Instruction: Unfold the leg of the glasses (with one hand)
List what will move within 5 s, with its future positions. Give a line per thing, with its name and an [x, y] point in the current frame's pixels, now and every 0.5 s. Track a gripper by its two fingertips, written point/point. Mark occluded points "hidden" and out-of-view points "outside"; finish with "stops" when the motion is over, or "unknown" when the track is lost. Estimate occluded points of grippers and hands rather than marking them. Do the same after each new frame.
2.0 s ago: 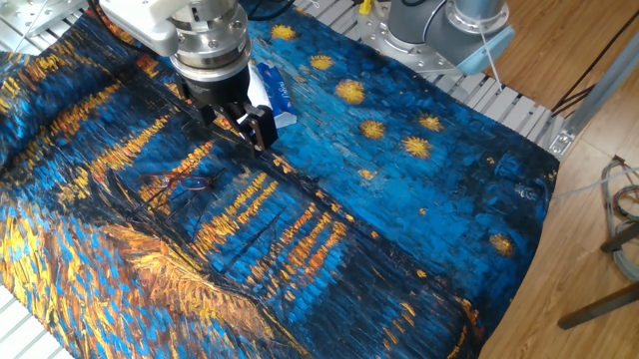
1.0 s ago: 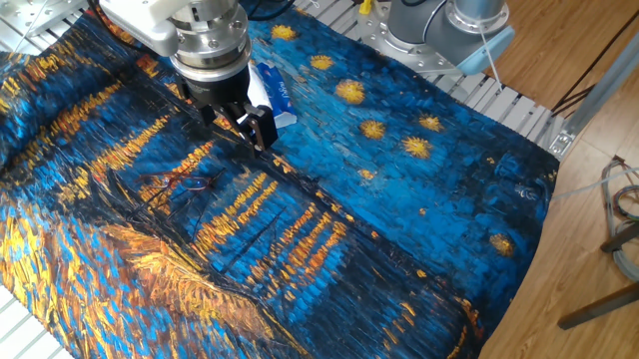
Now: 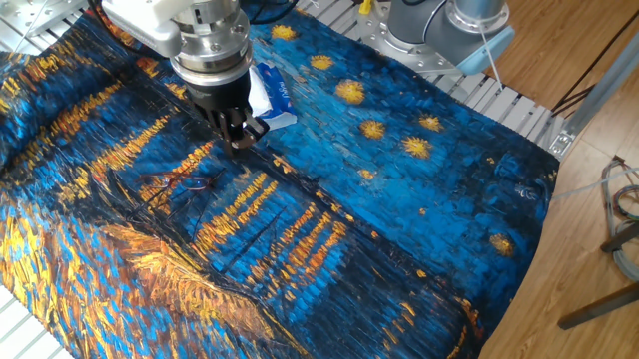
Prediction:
gripper: [233, 147]/[233, 147] [235, 153]/[234, 153] [236, 168]/[236, 168] [241, 172]/[240, 171] [248, 173]/[248, 173] [249, 174]/[248, 174] [246, 172]/[245, 172] [245, 156]/[244, 156] [244, 150]/[244, 149] [232, 150]/[232, 150] [216, 165]/[216, 164]

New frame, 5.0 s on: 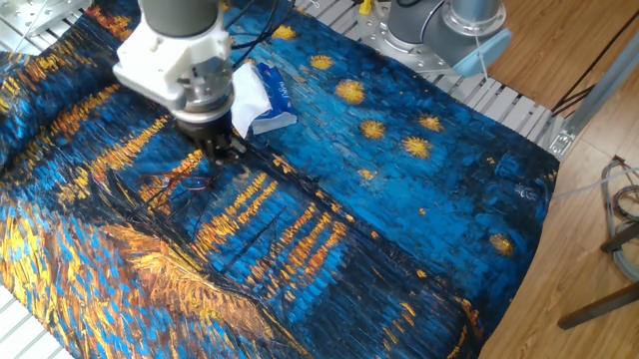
gripper: [216, 165]/[215, 165] [198, 173]/[198, 172] [191, 177]/[190, 177] [199, 177]/[199, 177] [205, 179]/[204, 179] [202, 176]/[200, 176] [192, 174]/[184, 172] [188, 171]/[167, 170] [181, 173]/[164, 175] [183, 173]/[183, 173] [182, 173]/[182, 172]

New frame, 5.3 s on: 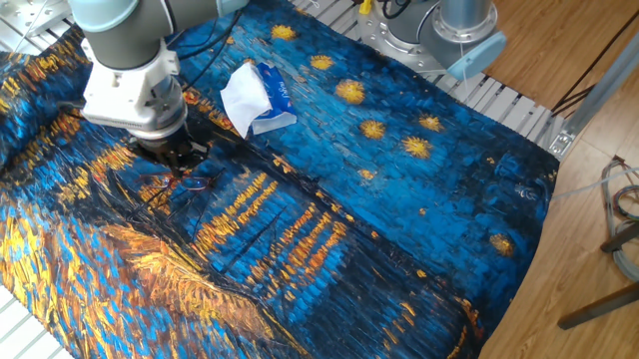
gripper: [181, 173]/[179, 173] [178, 171]/[159, 171] [165, 173]/[132, 177] [166, 166]/[125, 177] [163, 163]/[118, 183] [168, 164]/[127, 186] [170, 164]/[133, 187] [170, 166]/[135, 189] [172, 167]/[140, 188] [172, 168]/[149, 181] [169, 166]/[153, 174]

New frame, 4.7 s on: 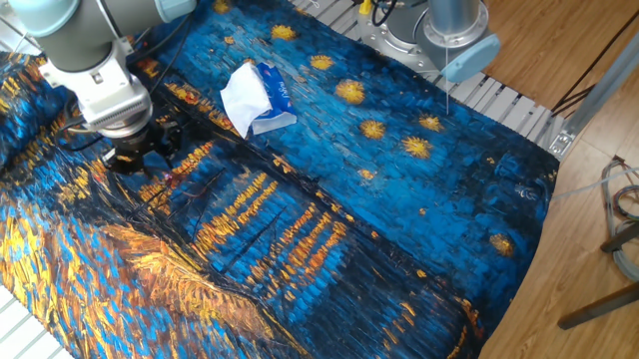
red-framed glasses: [167, 179] [164, 182] [160, 185] [156, 184] [151, 177] [147, 173] [149, 177] [150, 190] [148, 195] [147, 185] [151, 171]
gripper: [171, 167]/[152, 177] [166, 166]/[154, 172] [157, 167]/[156, 168] [151, 160]/[151, 160] [147, 148]/[146, 148] [152, 137]/[152, 137] [154, 149]/[153, 149] [157, 161]/[156, 161] [154, 167]/[153, 167] [154, 145]/[154, 145] [162, 121]/[162, 121]

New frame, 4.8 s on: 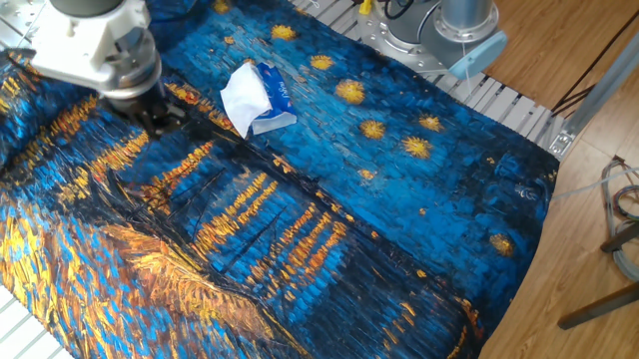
red-framed glasses: [147, 177] [158, 160] [170, 150] [175, 147] [177, 149] [177, 157] [176, 170] [173, 187] [172, 194] stops
gripper: [157, 133]/[157, 133] [167, 111]/[166, 111] [179, 102]/[178, 102] [187, 102]/[186, 102] [189, 107]/[188, 107] [188, 114]/[186, 113] [183, 123]/[178, 122] [187, 139]/[165, 137] [182, 150]/[159, 148] [174, 168]/[152, 164] [172, 163]/[152, 159]

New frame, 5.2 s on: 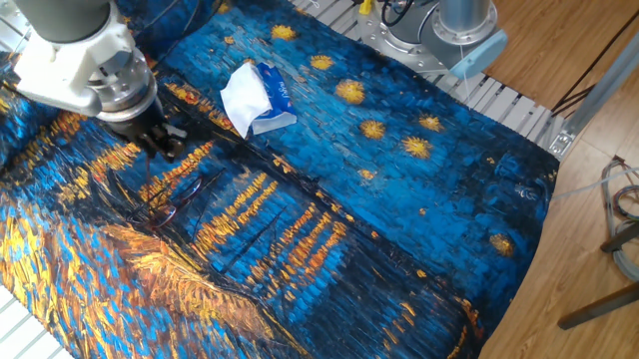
gripper: [171, 157]/[155, 153] [171, 156]/[166, 155] [158, 164]/[157, 163] [138, 170]/[137, 170] [128, 171]/[127, 171] [144, 178]/[139, 176] [158, 180]/[146, 176] [159, 181]/[145, 175] [160, 188]/[147, 182] [162, 191]/[149, 185] [163, 194]/[147, 186]

